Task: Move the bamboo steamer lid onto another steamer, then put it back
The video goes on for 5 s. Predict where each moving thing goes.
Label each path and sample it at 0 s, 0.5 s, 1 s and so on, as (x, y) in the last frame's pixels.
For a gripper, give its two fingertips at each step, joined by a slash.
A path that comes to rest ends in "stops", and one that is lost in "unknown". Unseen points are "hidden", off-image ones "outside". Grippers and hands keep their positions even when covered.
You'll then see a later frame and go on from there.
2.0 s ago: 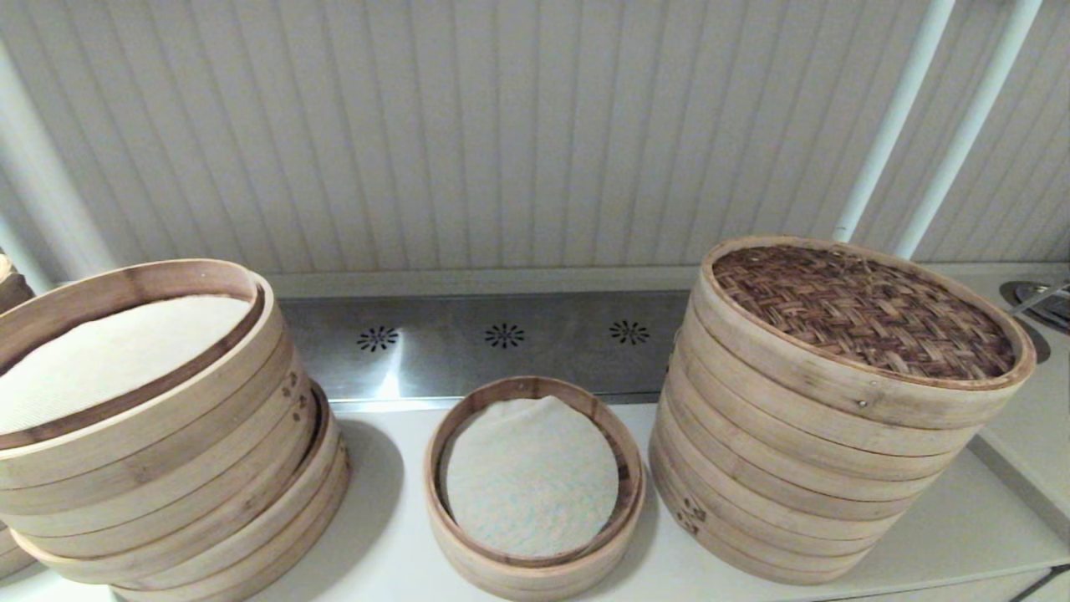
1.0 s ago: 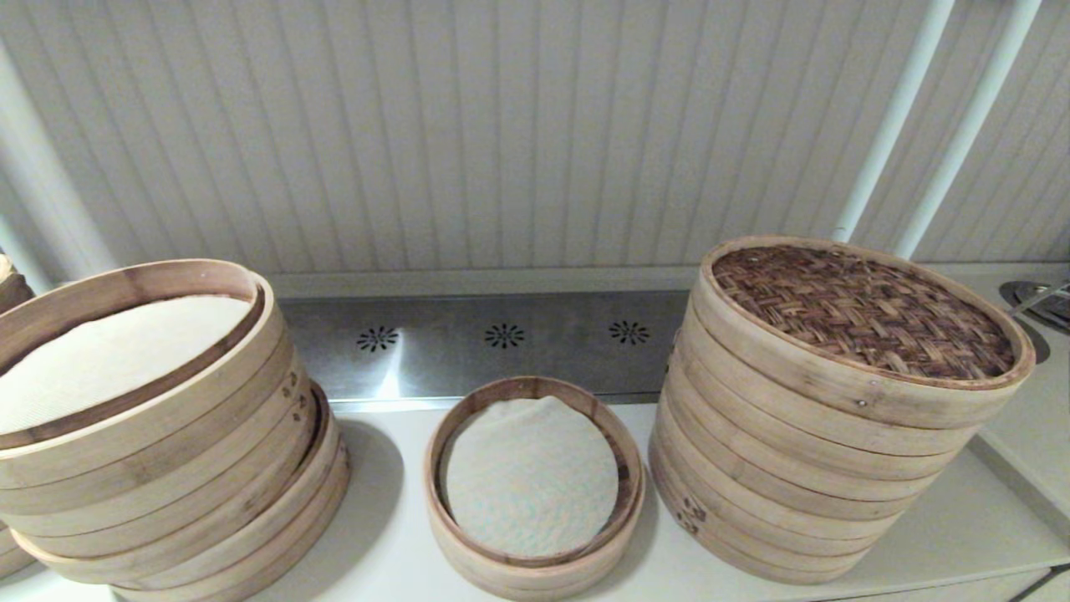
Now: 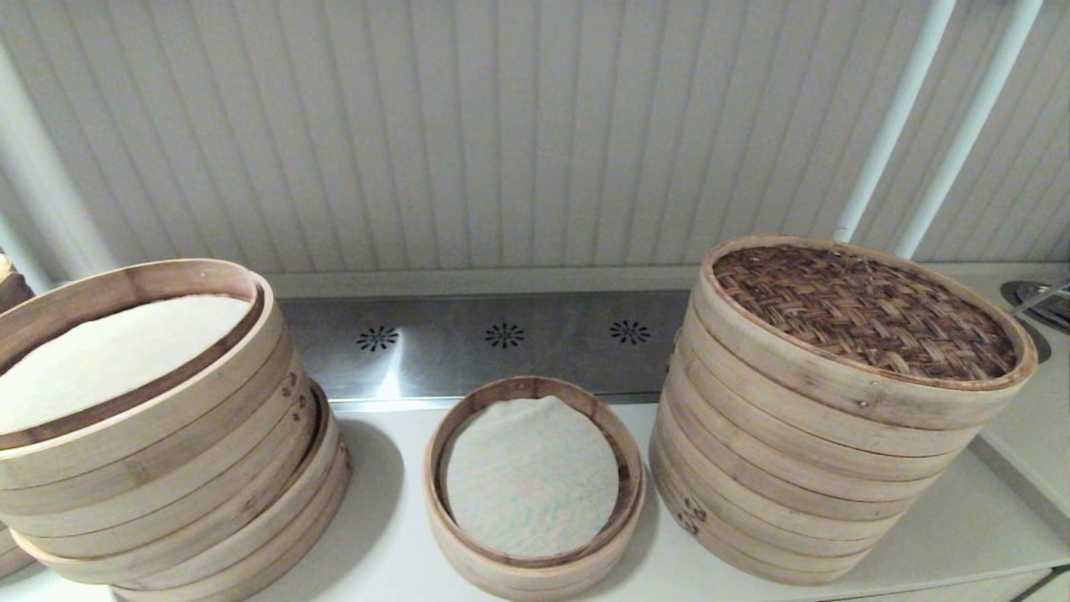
woven bamboo steamer lid: (864, 328) (864, 328) (864, 328) (864, 328) (864, 328) (864, 328) (867, 326) (870, 324) (878, 319) (894, 305) (889, 293)
robot's right gripper: outside outside (1019, 276)/(1024, 276) (930, 279)/(977, 279) (849, 281)/(928, 279) (810, 267)/(900, 263) (843, 270)/(865, 269) (856, 273)/(861, 273) (865, 255)/(870, 254) (875, 234)/(881, 234) (860, 217)/(866, 217)

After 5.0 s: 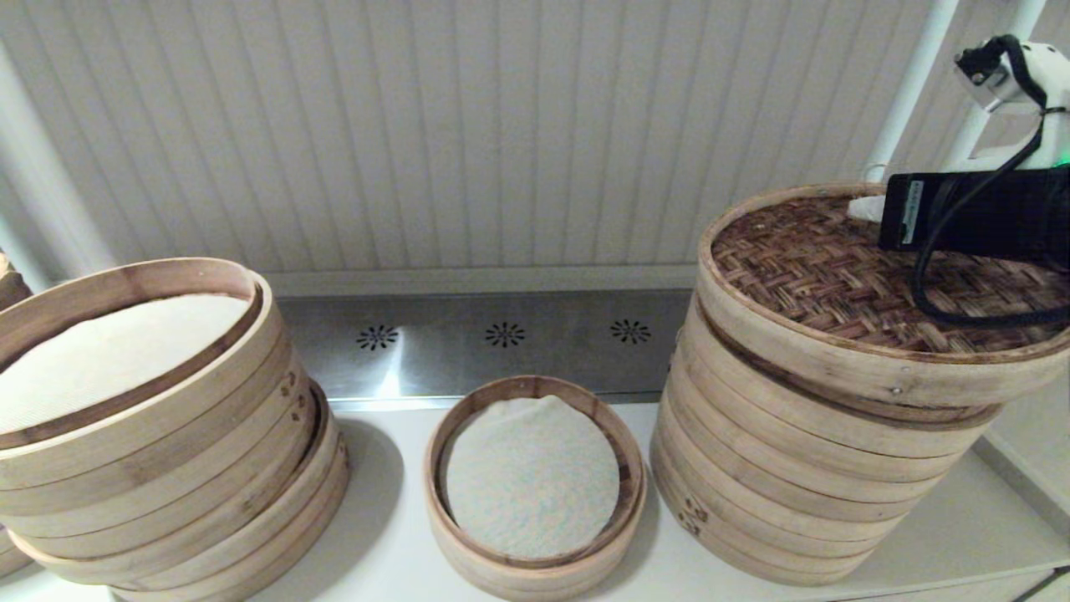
woven bamboo steamer lid: (889, 293) (833, 308) (783, 330) (727, 333) (671, 338) (612, 354) (566, 382) (557, 399) (548, 416) (543, 433) (545, 448)
robot's right gripper: (860, 217)/(866, 217) (802, 215)/(807, 214) (742, 235)/(747, 234) (697, 235)/(702, 233) (641, 244)/(646, 243) (580, 263)/(585, 261) (552, 298)/(557, 297) (528, 325)/(532, 323) (522, 348)/(526, 346) (528, 363)/(532, 361) (537, 388)/(540, 386)

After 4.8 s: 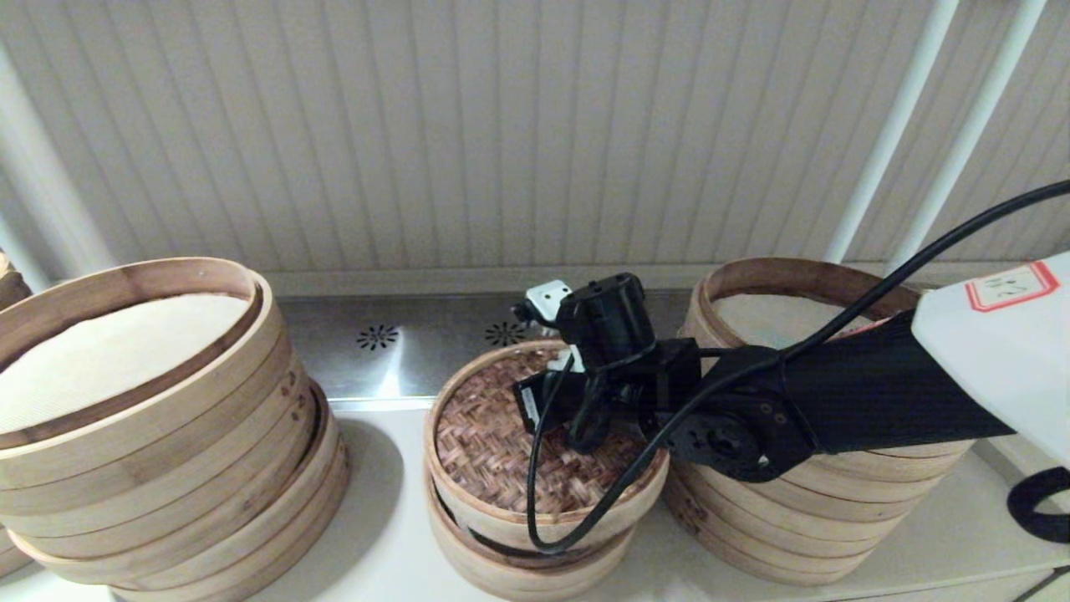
woven bamboo steamer lid: (547, 441) (541, 457) (536, 461) stops
robot's right gripper: (536, 381)/(540, 379) (534, 392)/(538, 390) (531, 402)/(534, 401) (529, 399)/(533, 397) (524, 394)/(528, 392) (530, 405)/(533, 403) (530, 406)/(533, 404) (517, 405)/(547, 391) (519, 362)/(578, 337) (607, 279)/(663, 262) (765, 224)/(769, 224)

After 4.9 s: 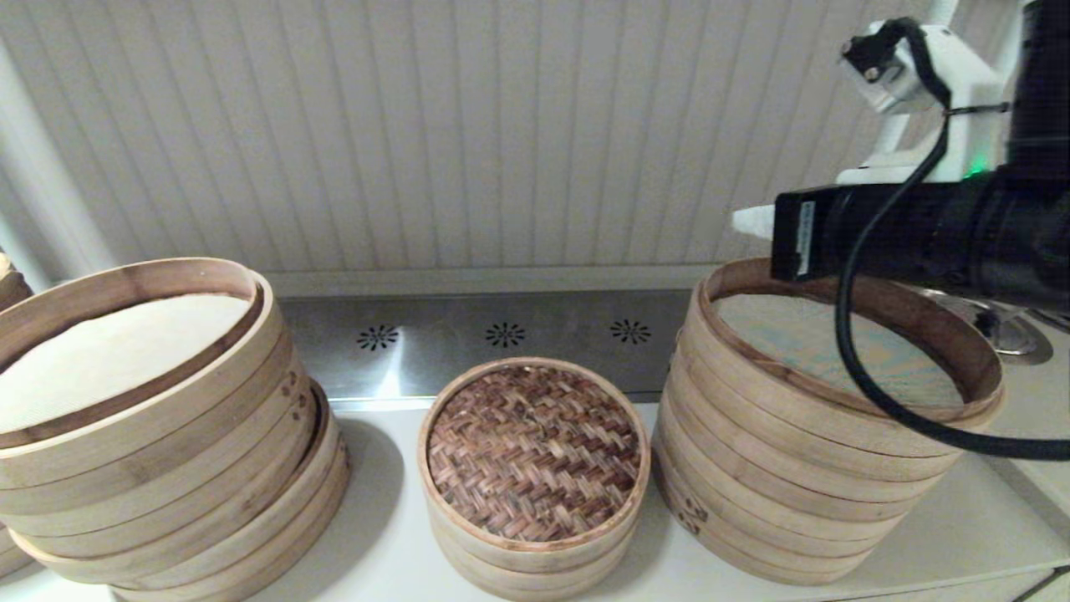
robot's right gripper: (745, 228)/(748, 227) (948, 240)/(952, 240) outside outside outside outside outside outside outside outside outside

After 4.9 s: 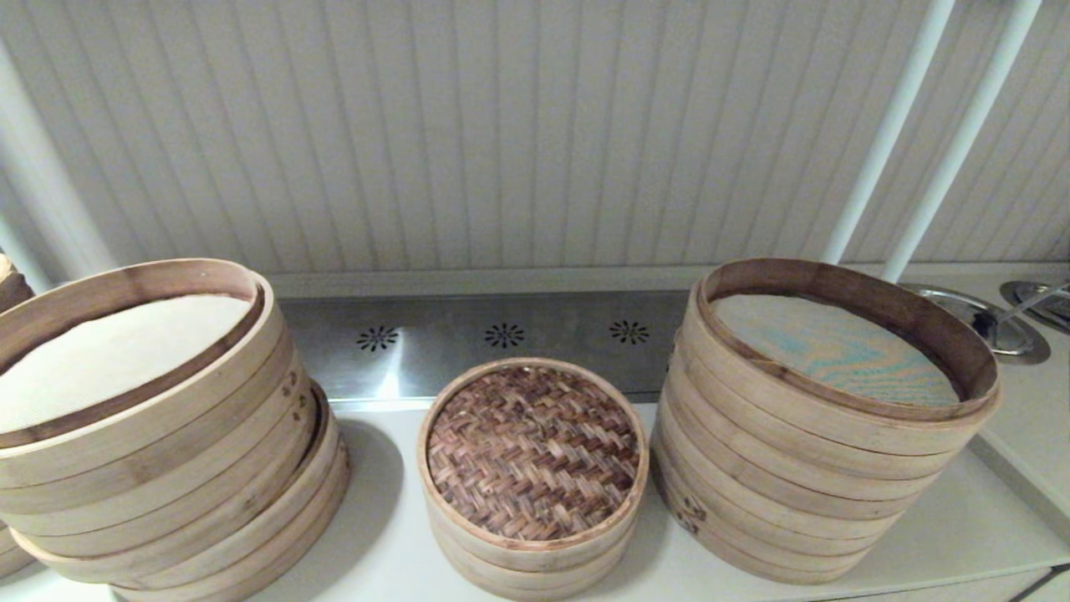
robot's right gripper: outside outside (949, 212)/(952, 211) (685, 272)/(687, 271) (570, 359)/(591, 349) (528, 398)/(576, 374) (520, 406)/(578, 378) (518, 411)/(580, 380) (518, 418)/(580, 386) (517, 427)/(579, 395) (517, 426)/(580, 398)

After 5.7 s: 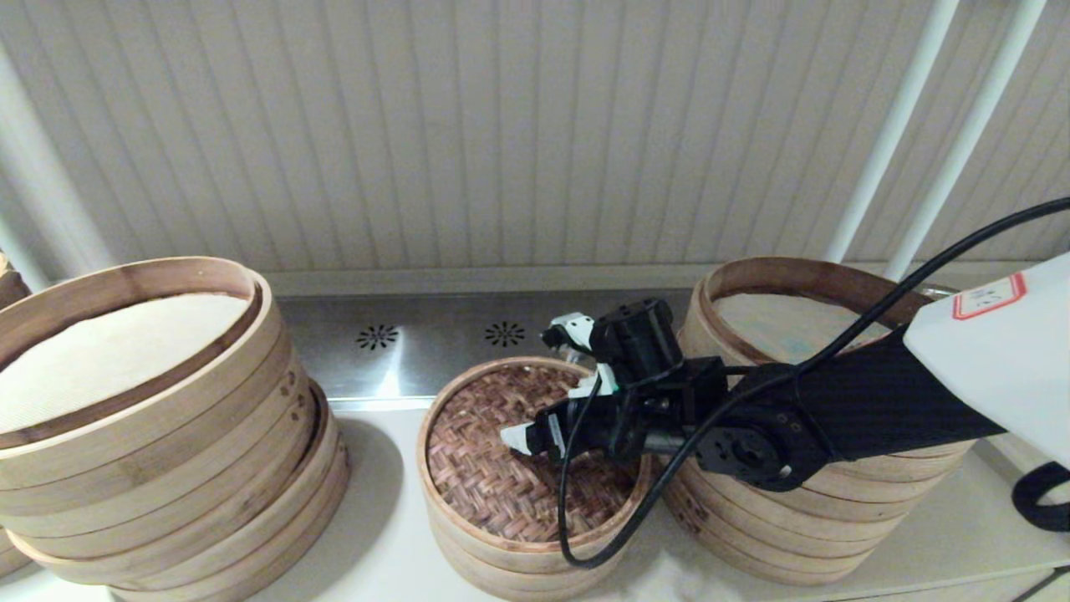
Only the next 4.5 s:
woven bamboo steamer lid: (533, 463) (533, 463) (533, 463) (533, 463) (533, 463) (533, 463) (533, 463) (530, 457) (520, 435) (514, 404)
robot's right gripper: (512, 435)/(577, 404) (509, 438)/(575, 405) (510, 441)/(574, 402) (508, 440)/(573, 400) (506, 439)/(571, 400) (525, 430)/(552, 413) (537, 424)/(539, 423) (533, 406)/(535, 405) (523, 381)/(526, 380) (521, 349)/(524, 347)

